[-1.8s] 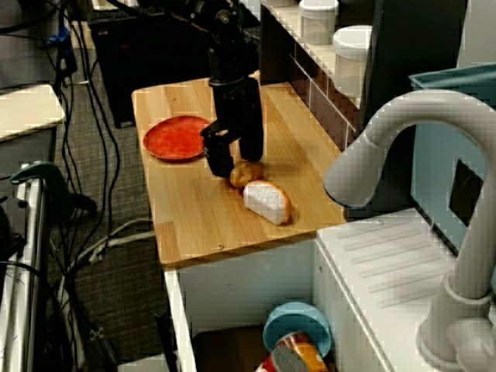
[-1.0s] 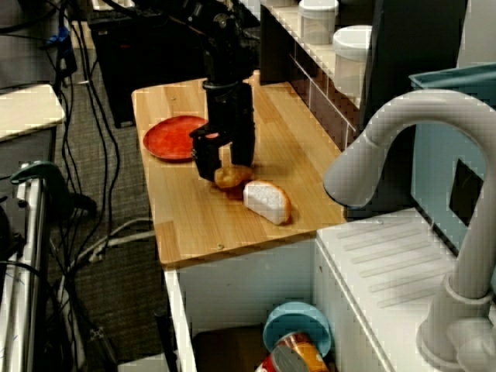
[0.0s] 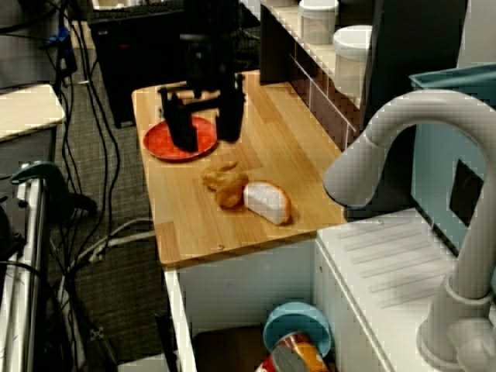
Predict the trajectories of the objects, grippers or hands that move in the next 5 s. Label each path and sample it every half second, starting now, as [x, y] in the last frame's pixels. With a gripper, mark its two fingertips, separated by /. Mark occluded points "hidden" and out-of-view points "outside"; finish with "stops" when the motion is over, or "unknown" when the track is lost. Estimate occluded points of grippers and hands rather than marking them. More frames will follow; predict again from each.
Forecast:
golden toy chicken piece: [226, 184] [226, 184] [226, 184] [226, 184] [226, 184] [224, 183] [226, 180] [227, 164] [214, 127] [194, 95] [186, 96]
black robot gripper: [188, 150]/[228, 141] [212, 173]/[252, 166] [223, 179]/[265, 176] [217, 174]/[261, 174] [215, 178]/[258, 176] [208, 185]/[252, 183] [209, 190]/[247, 187] [214, 173]/[243, 171] [200, 136]/[226, 135] [181, 104]/[206, 102] [173, 105]/[196, 100]

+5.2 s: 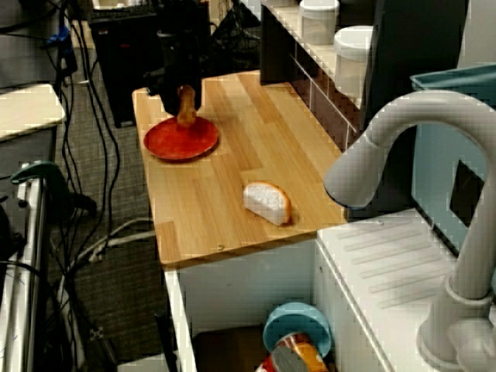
golden toy chicken piece: [187, 106] [190, 113] [191, 110] [181, 120] [180, 133] [179, 146] stops
red plate: [181, 138] [179, 148] stops
black robot gripper: [174, 115]/[196, 109] [177, 122]/[201, 118] [177, 120]/[202, 115] [167, 128]/[194, 123] [164, 134]/[193, 128] [160, 141]/[193, 132] [167, 136]/[200, 126] [180, 143]/[210, 132] [187, 168]/[217, 153] [207, 177]/[236, 158] [232, 195]/[256, 171]

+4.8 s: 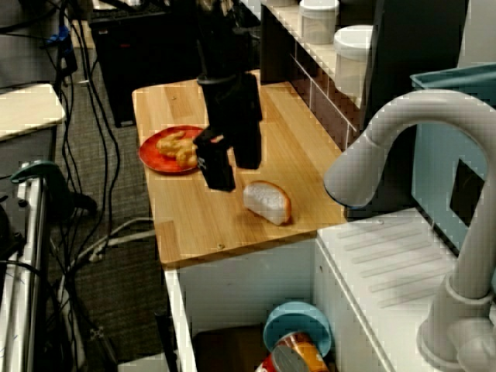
toy bread slice: [267, 202] [268, 204] [270, 205] [269, 209] [267, 209] [263, 204] [259, 191] [257, 168] [256, 167] [252, 174] [249, 181]
black robot gripper: [224, 190]/[250, 167] [243, 201]/[265, 178] [257, 209]/[277, 184] [254, 215]/[275, 190] [252, 217]/[272, 192] [247, 211]/[264, 188] [244, 200]/[259, 177] [244, 180]/[256, 155] [243, 180]/[255, 152] [240, 187]/[253, 159] [237, 193]/[251, 164]

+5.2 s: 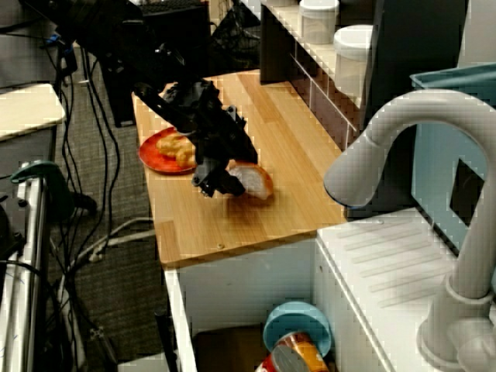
toy bread slice: [249, 181] [247, 183] [246, 186] [245, 188] [245, 188] [245, 188] [245, 188] [245, 187] [246, 187] [243, 149] [241, 111]
black robot gripper: [237, 193]/[251, 164] [235, 193]/[250, 163] [233, 194]/[249, 162] [234, 187]/[251, 157] [237, 175]/[255, 148] [234, 184]/[253, 157] [235, 191]/[254, 163] [236, 196]/[254, 170] [239, 198]/[254, 174] [236, 159]/[253, 136] [233, 119]/[253, 99]

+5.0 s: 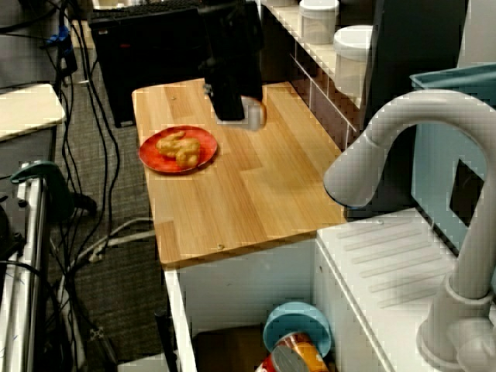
toy bread slice: [241, 111] [238, 65] [238, 16] [232, 19] [223, 30] [212, 55] [209, 86] [218, 105] [226, 115] [231, 119] [233, 128]
black robot gripper: [233, 119]/[253, 99] [228, 71]/[248, 52] [227, 21]/[249, 2] [220, 24]/[241, 3] [211, 37]/[232, 14] [202, 65]/[222, 40] [202, 102]/[222, 74] [213, 121]/[230, 92] [222, 130]/[236, 102] [228, 135]/[239, 105] [231, 145]/[241, 114]

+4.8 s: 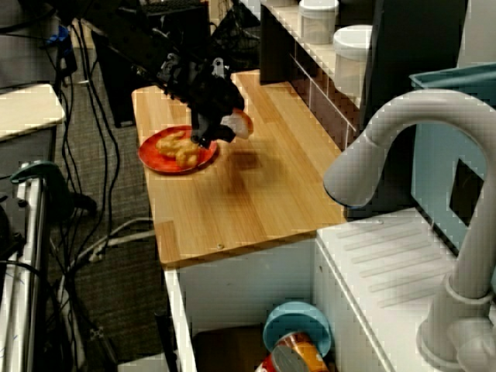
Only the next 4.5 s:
toy bread slice: [232, 123] [235, 134] [238, 136] [240, 138] stops
black robot gripper: [230, 140]/[239, 109] [233, 151]/[242, 120] [236, 153]/[244, 122] [239, 155]/[246, 124] [239, 156]/[246, 124] [240, 157]/[248, 121] [240, 158]/[248, 117] [236, 157]/[246, 118] [232, 139]/[245, 107] [235, 133]/[249, 102]

